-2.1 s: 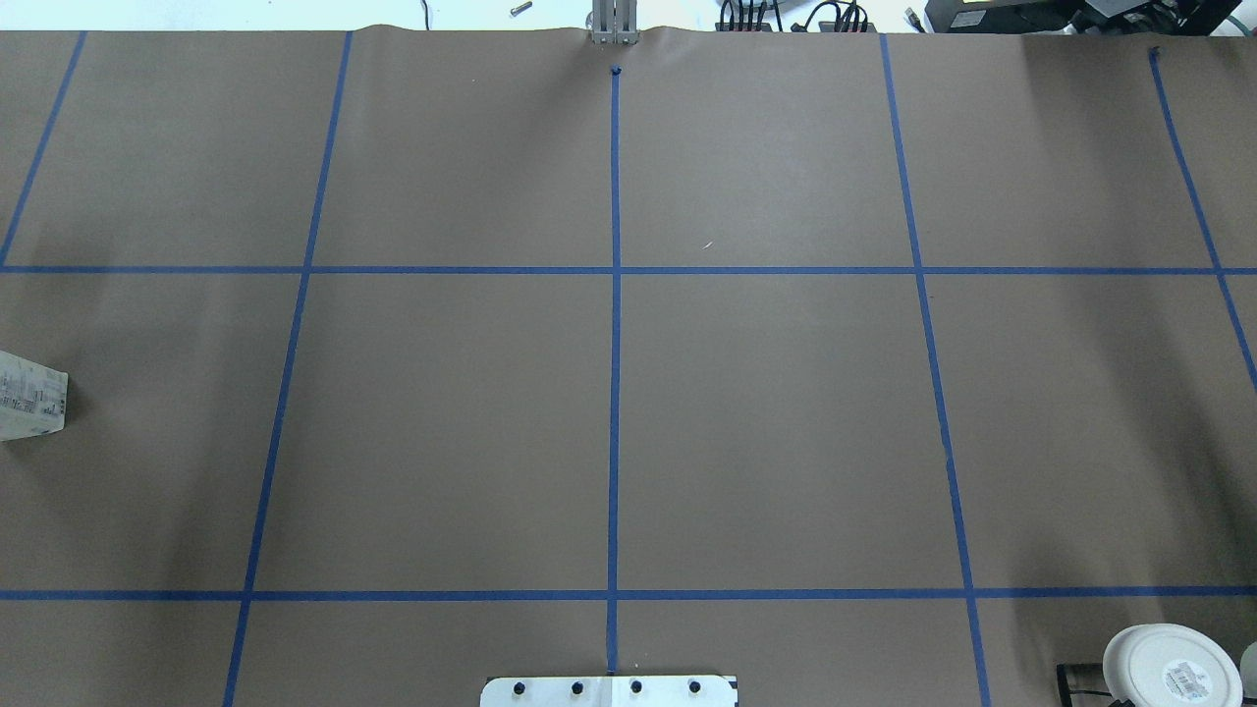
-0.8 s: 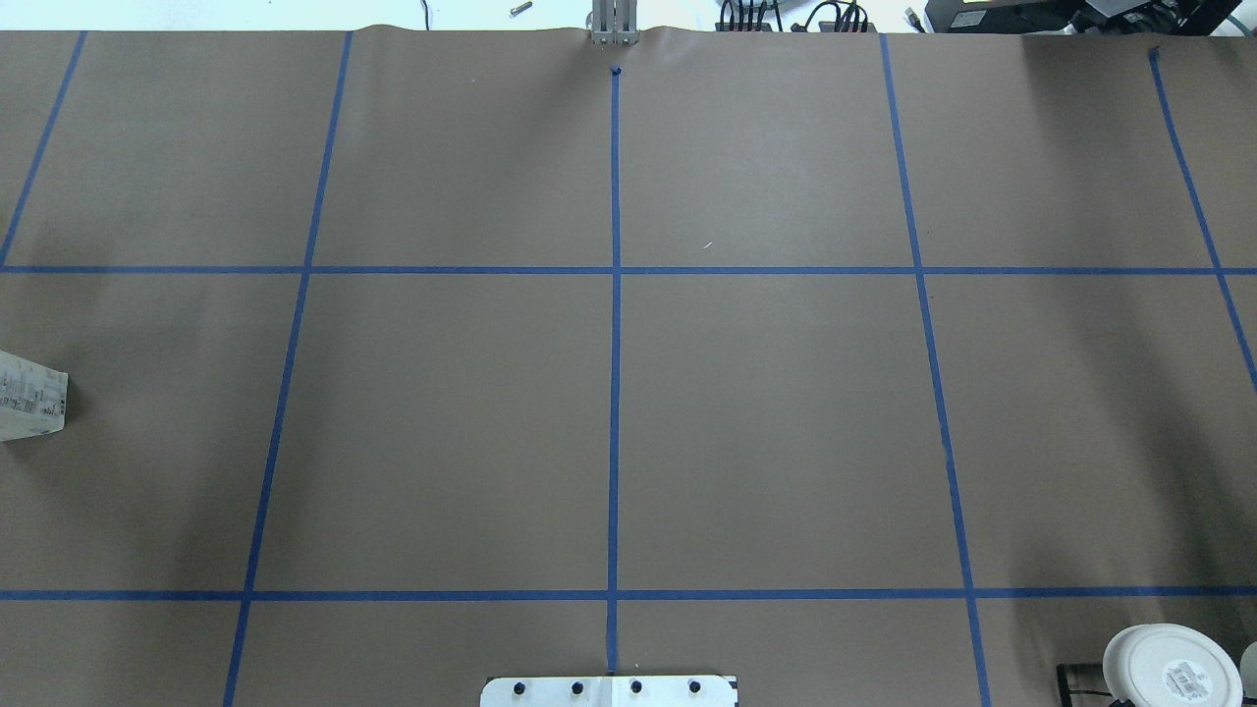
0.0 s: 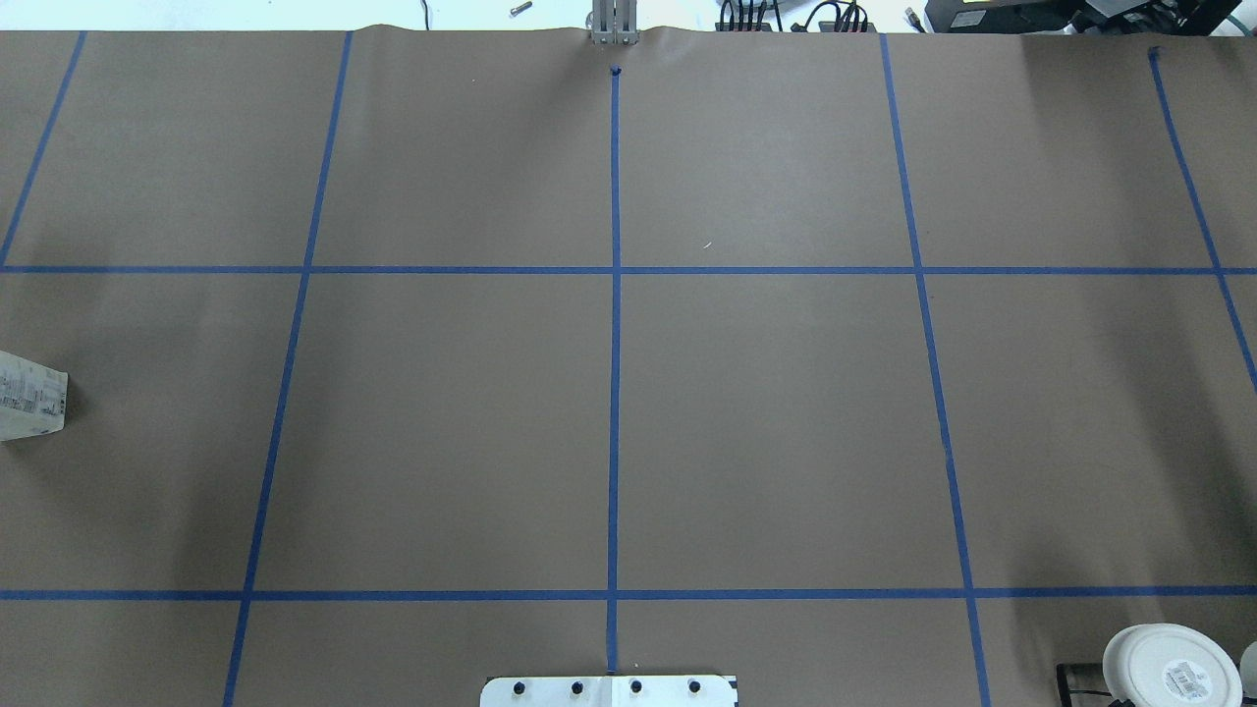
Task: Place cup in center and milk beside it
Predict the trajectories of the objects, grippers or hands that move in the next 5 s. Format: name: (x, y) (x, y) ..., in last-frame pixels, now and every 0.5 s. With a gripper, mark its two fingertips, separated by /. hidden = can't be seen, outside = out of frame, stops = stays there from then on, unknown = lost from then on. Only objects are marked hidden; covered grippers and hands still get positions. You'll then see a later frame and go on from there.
white mug: hidden hidden hidden hidden hidden (1214, 276) (1008, 236) (757, 300) (632, 369) hidden hidden
right gripper: outside outside outside outside outside outside (990, 228)/(1015, 225) (725, 286)/(748, 288) (592, 368)/(612, 368) (562, 371)/(592, 371) (535, 337)/(594, 337)

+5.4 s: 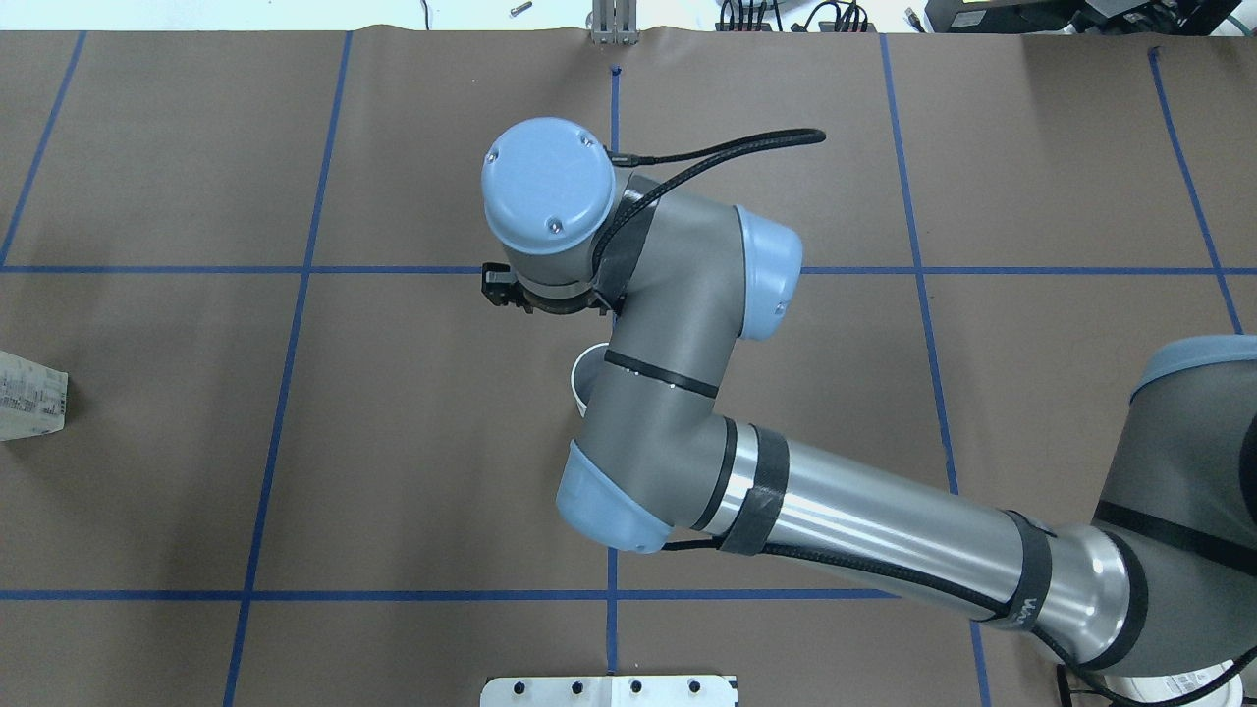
right gripper: (513, 308)/(595, 308) (711, 217)/(795, 209) (900, 130)/(984, 114) outside outside outside outside outside outside outside outside

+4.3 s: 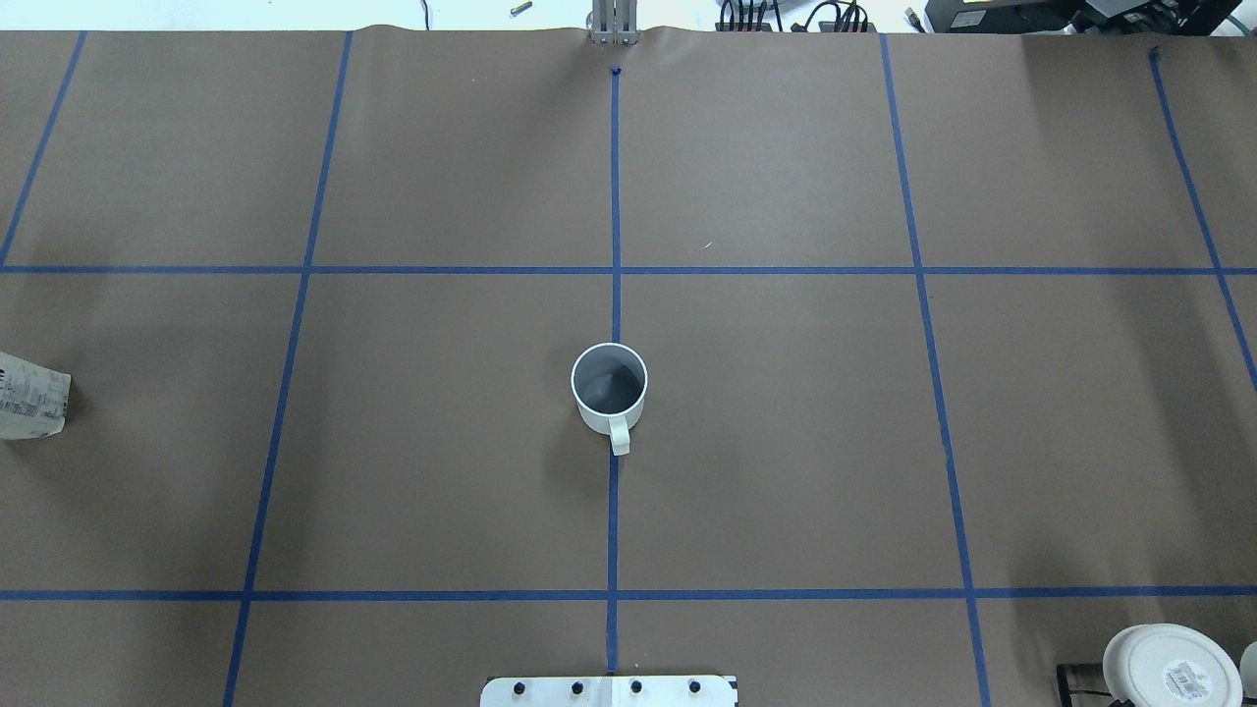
blue and white milk carton: (26, 397) (30, 386) (53, 351) (178, 294) (375, 310) (489, 359) (515, 374) (525, 380) stops
left gripper: outside outside outside (145, 246)/(102, 250) (380, 257)/(319, 261) (515, 311)/(451, 314) (544, 329)/(474, 331) (558, 338)/(476, 338) (557, 324)/(465, 325) (402, 250)/(313, 252) outside

